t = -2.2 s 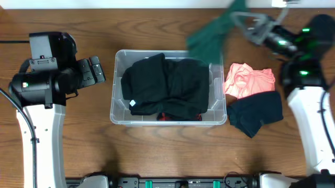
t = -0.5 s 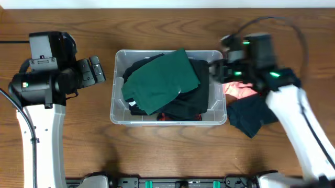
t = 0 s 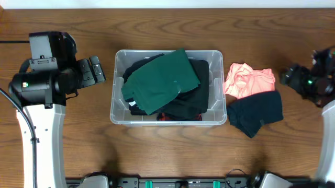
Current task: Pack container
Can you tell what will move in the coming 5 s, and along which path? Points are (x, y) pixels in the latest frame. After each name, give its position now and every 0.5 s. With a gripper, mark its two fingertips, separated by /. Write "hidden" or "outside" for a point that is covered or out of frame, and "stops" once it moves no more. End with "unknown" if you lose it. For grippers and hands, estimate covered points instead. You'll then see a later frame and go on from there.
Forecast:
navy cloth: (254, 112) (254, 112) (254, 112) (254, 109) (254, 105) (245, 59) (177, 60) (163, 70) (171, 77) stops
robot's right gripper: (283, 75)/(302, 88) (271, 96)/(288, 107) (271, 101)/(284, 108) (266, 105)/(274, 110) (267, 102)/(268, 103) (267, 56)/(268, 56) (196, 52)/(197, 52) (177, 71)/(178, 71) (192, 74)/(204, 75) (242, 56)/(263, 62) (275, 70)/(292, 83)

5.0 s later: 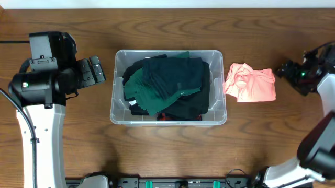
green cloth: (161, 83) (161, 83) (161, 83) (161, 83) (161, 84) (161, 85) (161, 85) (165, 87) (168, 89) stops
navy cloth: (173, 76) (173, 76) (173, 76) (173, 76) (173, 76) (173, 76) (173, 76) (176, 78) (180, 79) stops
pink cloth: (250, 84) (250, 81) (251, 76) (216, 37) (181, 58) (164, 79) (164, 79) (168, 82) (171, 85) (173, 87) (173, 87)
clear plastic bin: (169, 88) (169, 88) (169, 88) (169, 88) (169, 88) (169, 88) (169, 88) (173, 89) (177, 91) stops
black garment: (166, 87) (166, 87) (166, 87) (166, 87) (166, 87) (166, 87) (166, 87) (170, 88) (174, 90) (177, 91) (177, 91)
robot's right gripper: (275, 70)/(292, 83) (260, 81)/(268, 87) (266, 68)/(267, 68) (230, 35)/(230, 35) (174, 75)/(174, 75) (180, 80)/(193, 81) (182, 50)/(186, 49) (145, 80)/(145, 80) (141, 86)/(150, 83) (169, 81)/(194, 65) (225, 73)/(263, 62)

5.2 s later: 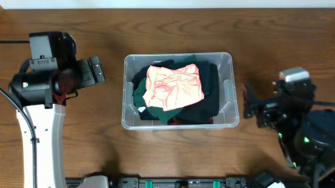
robot's right gripper: (245, 83)/(285, 76) (258, 89)/(293, 90) (249, 108)/(279, 109) (246, 111)/(274, 113) (242, 118)/(269, 121) (240, 125)/(267, 128) (240, 125)/(267, 128) (240, 125)/(267, 128) (250, 107)/(279, 110) (250, 103)/(279, 106) (250, 103)/(279, 106)

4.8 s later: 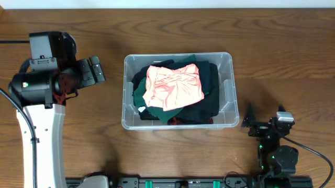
robot's left gripper: (68, 77)/(99, 69) (68, 77)/(99, 69) (53, 78)/(88, 69) (32, 57)/(71, 48) (36, 76)/(75, 69) (41, 94)/(80, 90) (41, 106)/(81, 103) (49, 105)/(86, 101) (57, 102)/(92, 99) (72, 102)/(102, 97) (82, 109)/(109, 103)

